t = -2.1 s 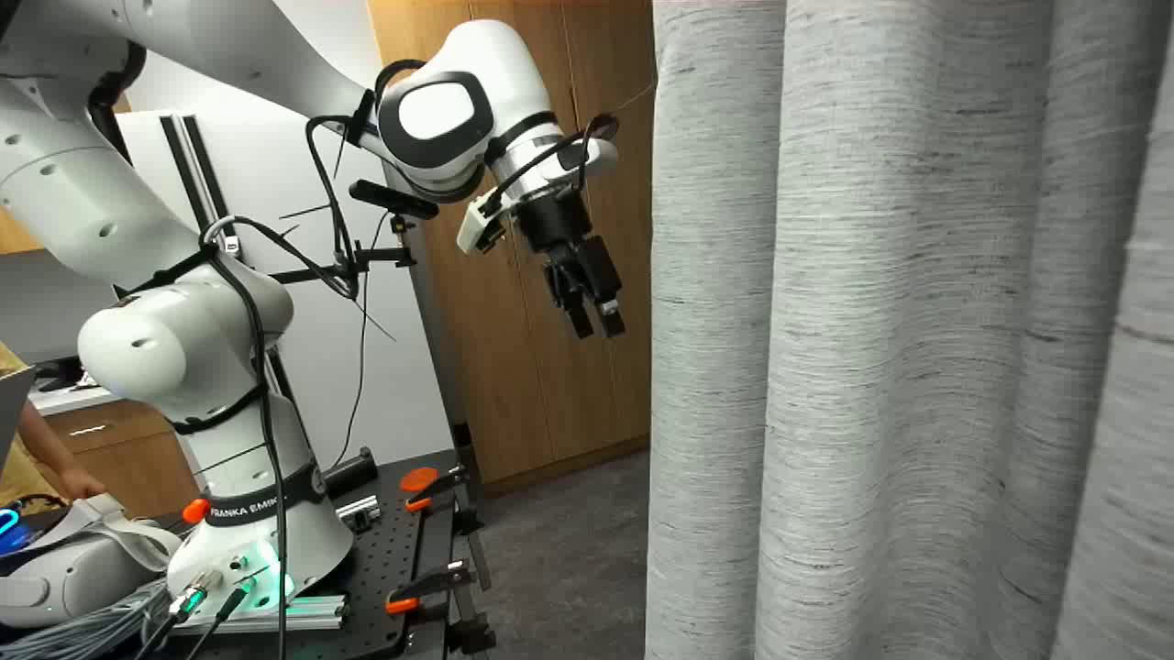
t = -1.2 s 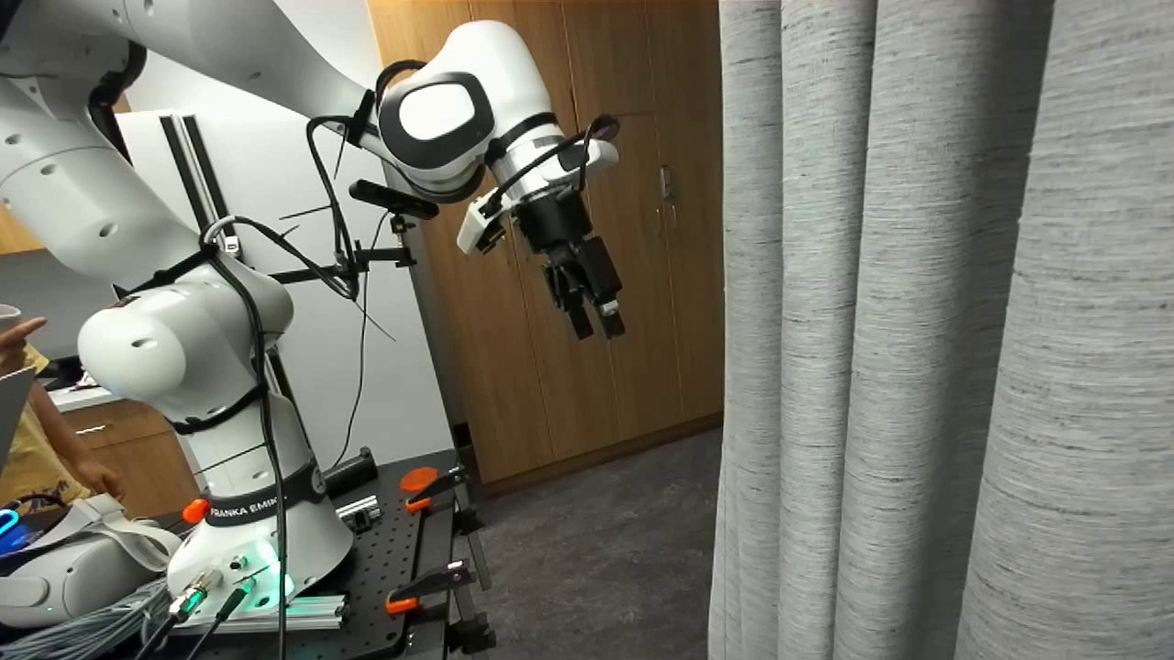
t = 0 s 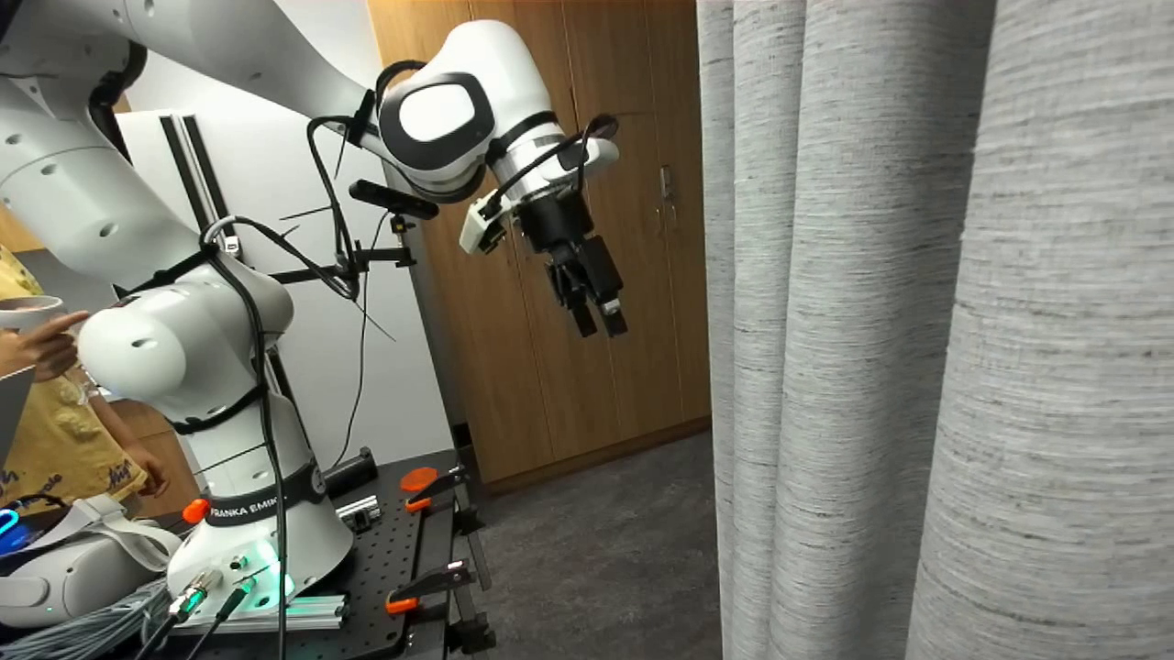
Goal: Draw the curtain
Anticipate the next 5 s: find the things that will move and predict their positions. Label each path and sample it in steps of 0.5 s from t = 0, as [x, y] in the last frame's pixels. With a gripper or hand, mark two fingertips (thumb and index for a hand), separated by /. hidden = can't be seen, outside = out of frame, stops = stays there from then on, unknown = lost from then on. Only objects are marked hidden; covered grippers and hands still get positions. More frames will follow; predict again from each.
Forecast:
human hand on the left: [40, 321]/[88, 315] [43, 312]/[93, 299] [55, 300]/[103, 288] [83, 286]/[122, 283] [99, 277]/[134, 280] outside outside outside outside outside outside
gripper: [618, 333]/[591, 335] [649, 312]/[630, 311] [650, 318]/[635, 313] [640, 328]/[636, 320] [643, 287]/[652, 283] [678, 173]/[693, 192] [722, 63]/[735, 103] outside/[738, 44] outside outside outside

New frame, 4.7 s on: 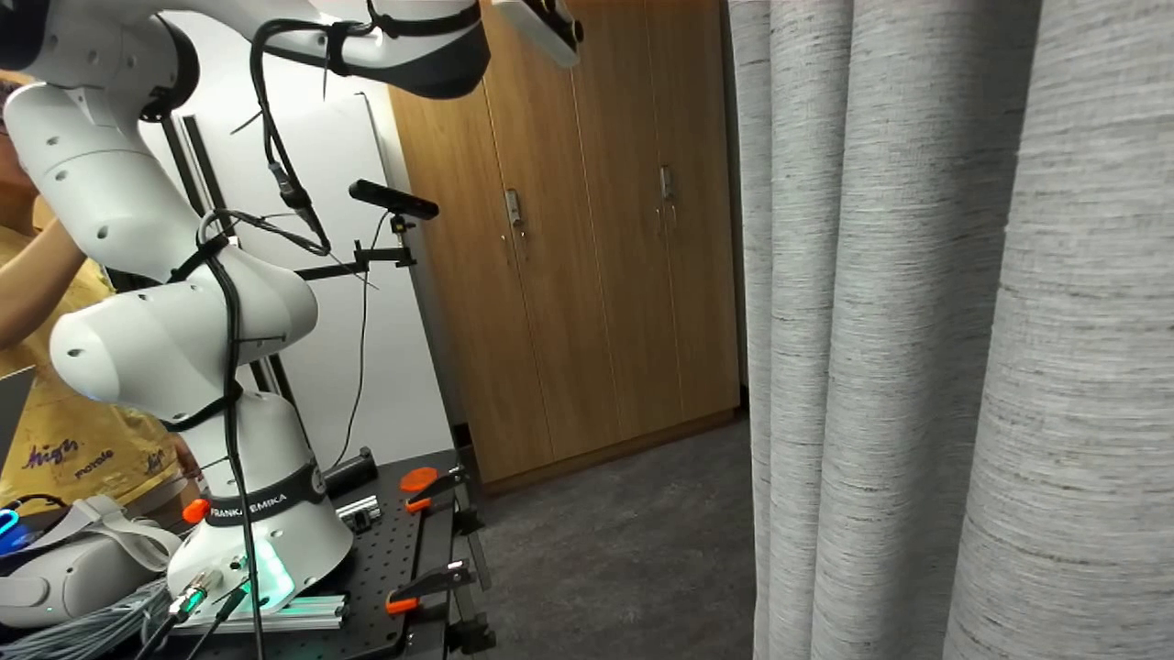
grey fabric curtain: [959, 326] [954, 326] [942, 327] [922, 328] [910, 329] [905, 329] [900, 324] [894, 323] [885, 323] [875, 321] [865, 323]
human hand on the left: outside outside [203, 194]/[226, 181] [224, 209]/[249, 198] [229, 214]/[246, 203] [228, 214]/[246, 205] outside outside outside outside [215, 233]/[233, 229]
gripper: outside outside [718, 2]/[718, 3] [680, 19]/[680, 20] [654, 38]/[653, 39] [647, 42]/[647, 43] [623, 55]/[623, 56] [601, 67]/[601, 68] [584, 71]/[584, 71] [554, 82]/[554, 82] [538, 93]/[538, 94]

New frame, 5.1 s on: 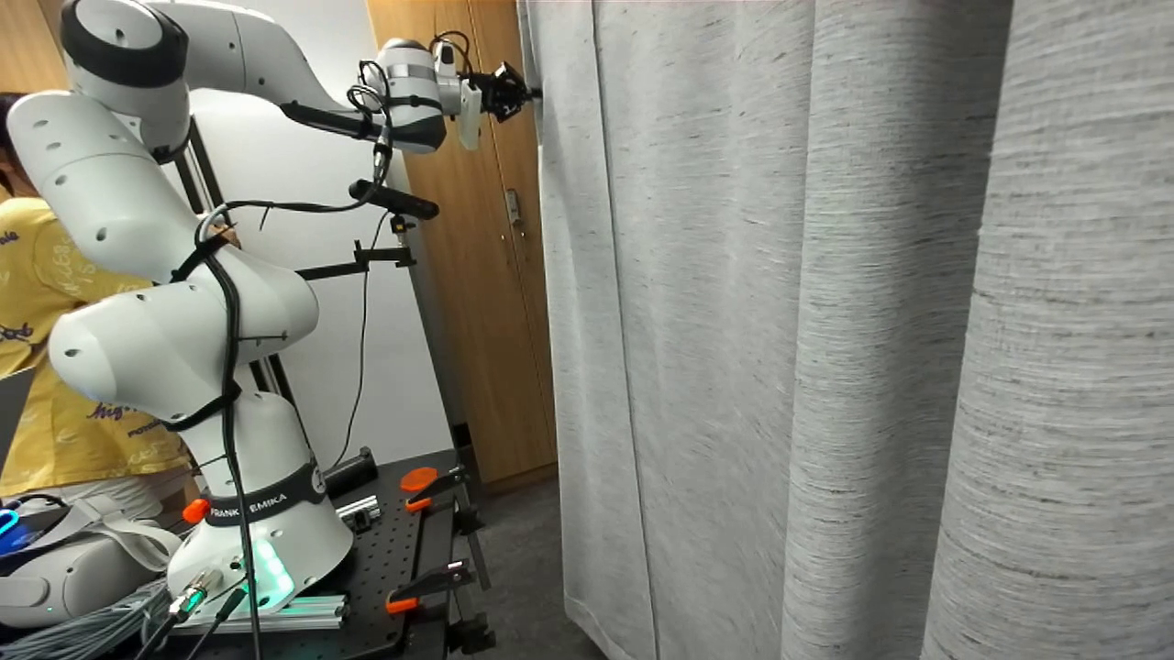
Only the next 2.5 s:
human hand on the left: [215, 233]/[233, 229] [216, 229]/[237, 224] [216, 226]/[238, 222] [146, 261]/[172, 258] [76, 297]/[106, 294] [11, 330]/[44, 328]
gripper: [540, 93]/[540, 94] [545, 94]/[545, 95] [537, 94]/[538, 95] [529, 105]/[533, 121] stops

